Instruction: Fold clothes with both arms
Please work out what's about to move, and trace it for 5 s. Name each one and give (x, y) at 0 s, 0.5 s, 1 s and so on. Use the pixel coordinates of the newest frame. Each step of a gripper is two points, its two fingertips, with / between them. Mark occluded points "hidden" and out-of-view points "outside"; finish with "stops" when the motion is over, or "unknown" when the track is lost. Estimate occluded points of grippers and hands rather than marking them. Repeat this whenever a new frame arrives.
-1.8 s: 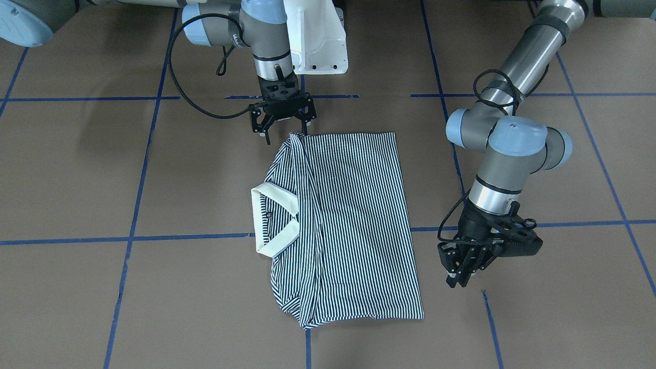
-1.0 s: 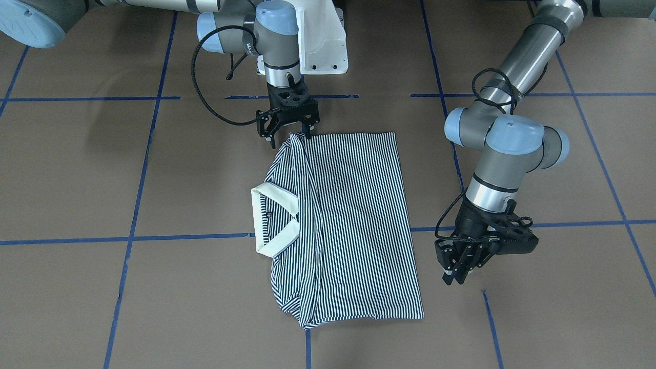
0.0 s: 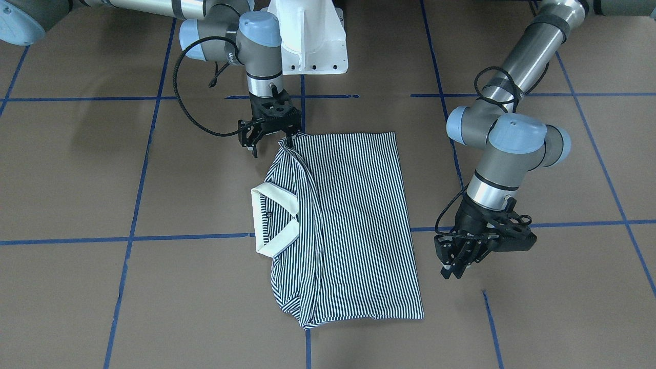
robot's left gripper: (455, 280)/(444, 280) (453, 278)/(442, 278) (454, 270)/(443, 270) (454, 265)/(443, 265) stops
robot's right gripper: (289, 146)/(257, 156) (263, 140)/(230, 149) (292, 141)/(258, 150) (310, 146)/(278, 154) (312, 145)/(286, 153) (298, 153)/(294, 154) (285, 152)/(285, 152) (281, 149)/(272, 151) (292, 151)/(260, 158) (301, 148)/(273, 141) (302, 145)/(280, 136)

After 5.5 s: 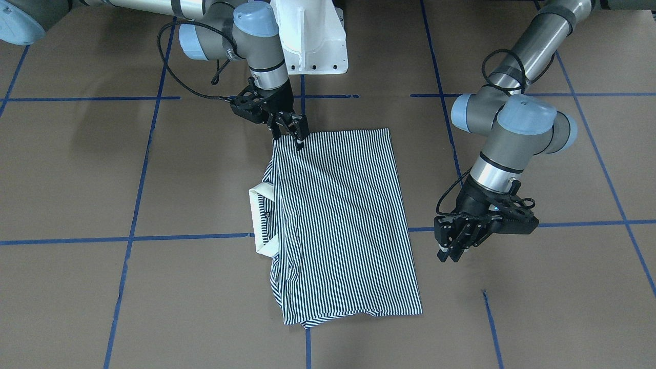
robot's left gripper: (452, 263)/(440, 263) (452, 263)/(440, 263) (451, 263)/(440, 263) (451, 262)/(439, 262) (450, 262)/(438, 262) (432, 231)/(421, 231) (412, 168)/(401, 168) (387, 143)/(376, 146) (387, 134)/(376, 137) stops
robot's right gripper: (300, 148)/(279, 139) (299, 151)/(278, 142) (297, 153)/(278, 144) (294, 151)/(284, 146) (294, 147)/(293, 146) (293, 143)/(291, 142) (285, 137)/(284, 136) stops

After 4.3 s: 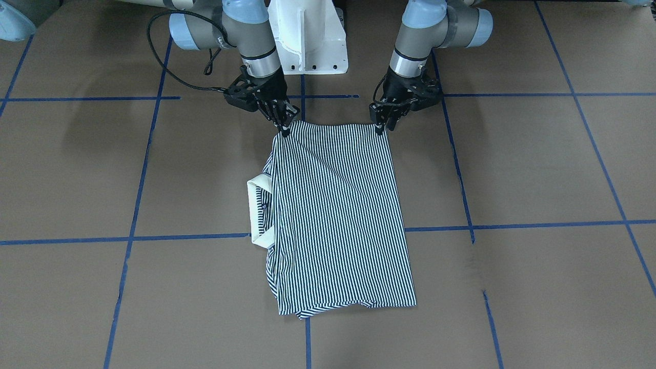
striped shirt with white collar: (334, 217) (334, 217) (334, 217) (334, 217) (332, 215) (321, 196) (309, 178) (303, 172) (305, 186) (306, 200) (308, 205)
robot's left gripper: (388, 132)/(377, 136) (387, 130)/(376, 134) (388, 129)/(377, 133) (387, 129)/(378, 133) (384, 130)/(383, 130) (375, 117)/(374, 118) (346, 97)/(346, 97) (343, 87)/(342, 87) (366, 112)/(365, 112) (378, 153)/(377, 153) (384, 198)/(383, 198)
robot's right gripper: (287, 135)/(285, 135) (287, 135)/(286, 134) (288, 134)/(286, 134) (289, 134)/(287, 134) (289, 134)/(287, 134) (279, 128)/(277, 127) (263, 98)/(262, 98) (256, 86)/(255, 86) (252, 123)/(250, 122) (261, 173)/(260, 172) (265, 212)/(264, 210)

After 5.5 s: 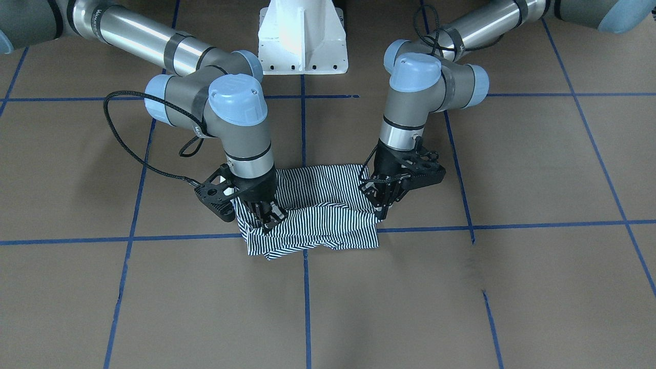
striped shirt with white collar: (310, 209) (305, 215) (301, 219) (301, 219) (301, 220) (300, 223) stops
robot's left gripper: (379, 220)/(379, 220) (393, 261)/(389, 262) (403, 271)/(386, 274) (353, 244)/(353, 244) (333, 223)/(332, 223) (334, 254)/(334, 254) (362, 298)/(361, 298) (442, 266)/(442, 266) (549, 252)/(549, 252) (653, 234)/(653, 234) outside
robot's right gripper: (268, 231)/(266, 230) (257, 263)/(255, 262) (262, 285)/(235, 267) (247, 292)/(216, 269) (236, 287)/(206, 265) (236, 280)/(207, 260) (239, 275)/(209, 255) (210, 263)/(180, 247) (158, 243)/(128, 230) (22, 220)/outside outside

